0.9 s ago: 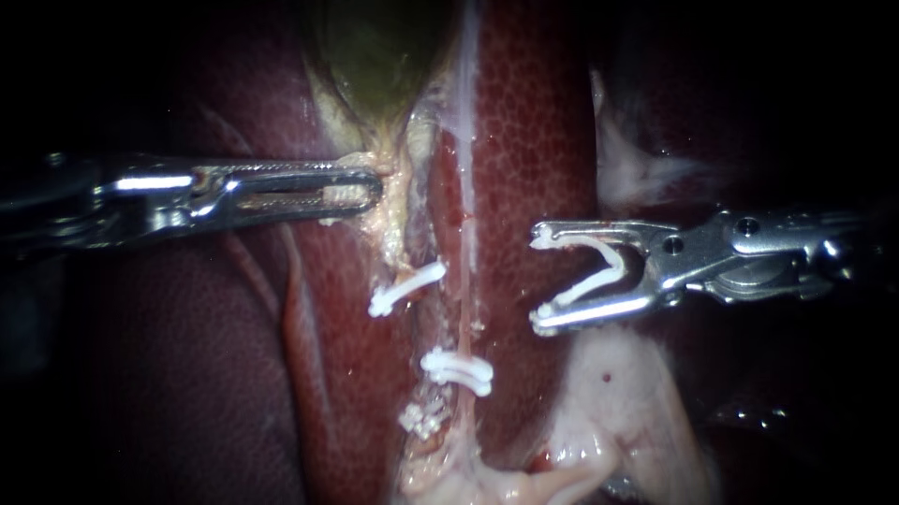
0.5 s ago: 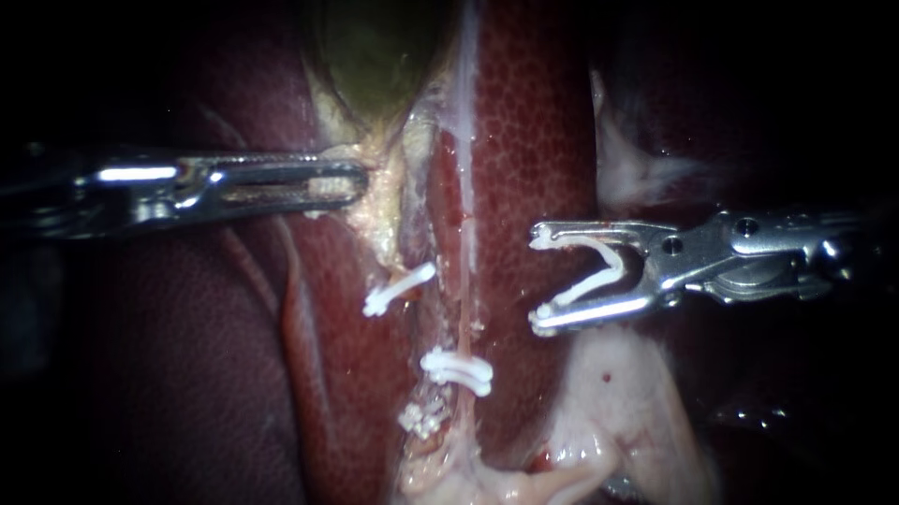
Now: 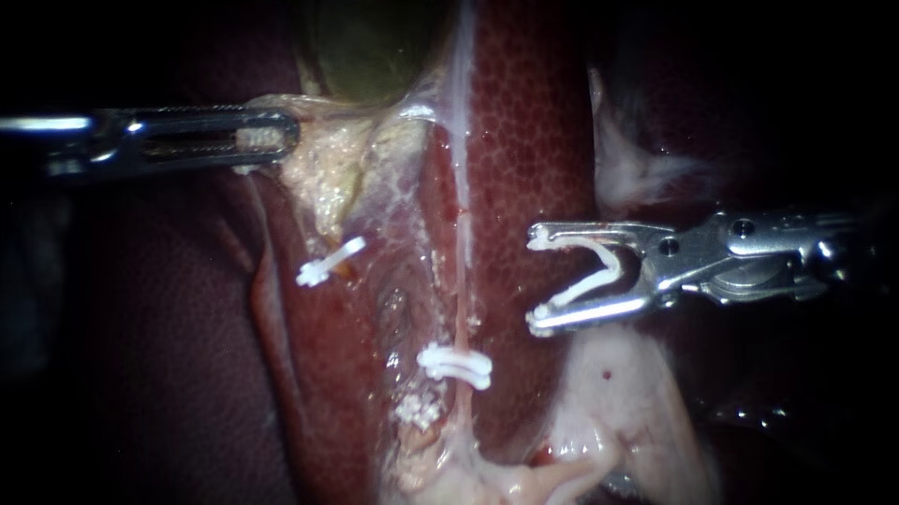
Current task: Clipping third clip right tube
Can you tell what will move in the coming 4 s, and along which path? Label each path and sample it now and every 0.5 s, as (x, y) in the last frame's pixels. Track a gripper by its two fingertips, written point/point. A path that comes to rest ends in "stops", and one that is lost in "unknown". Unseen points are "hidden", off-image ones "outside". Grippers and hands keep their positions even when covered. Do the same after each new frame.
white surgical clip: (580, 271) (559, 283) (525, 300) (491, 317) (470, 321) (457, 317) (448, 318) stops
right gripper: (530, 231)/(531, 328) (514, 248)/(511, 337) (485, 269)/(476, 346) (457, 289)/(440, 355) (438, 296)/(422, 352) (423, 296)/(414, 346) (410, 301)/(404, 344) (407, 309)/(404, 334) (412, 313)/(409, 327)

